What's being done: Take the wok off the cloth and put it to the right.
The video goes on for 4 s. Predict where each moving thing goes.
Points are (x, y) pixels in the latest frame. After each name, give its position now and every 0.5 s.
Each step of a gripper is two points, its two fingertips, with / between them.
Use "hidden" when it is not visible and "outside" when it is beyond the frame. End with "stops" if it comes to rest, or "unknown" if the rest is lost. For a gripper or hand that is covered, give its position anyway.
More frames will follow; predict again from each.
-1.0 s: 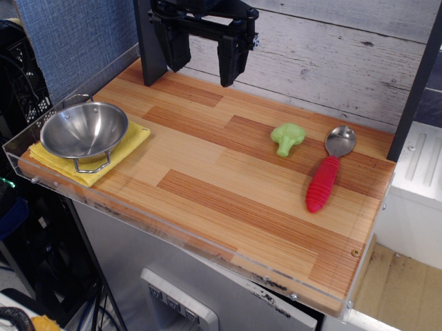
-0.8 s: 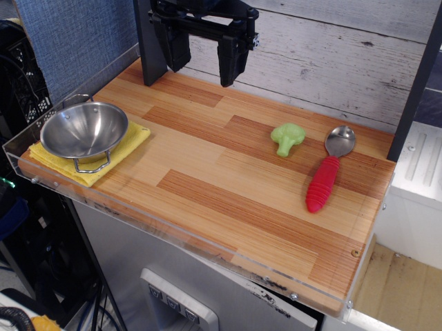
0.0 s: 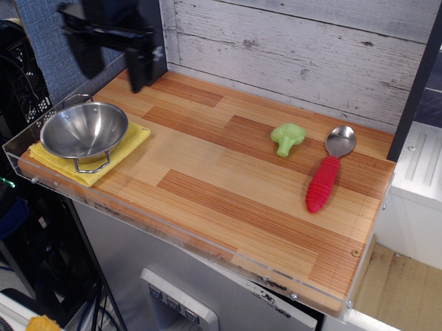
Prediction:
small steel wok: (84, 132) (84, 132) (84, 132) (95, 130) (89, 131) (110, 106) (192, 108) (218, 111) (200, 108)
black robot gripper: (92, 76)/(137, 91) (83, 106)/(124, 121) (103, 142)/(141, 152) (123, 144)/(138, 150) (116, 130)/(124, 134) (129, 89)/(136, 93) (209, 93)/(217, 97) (235, 103)/(244, 107) (227, 127)/(235, 132)

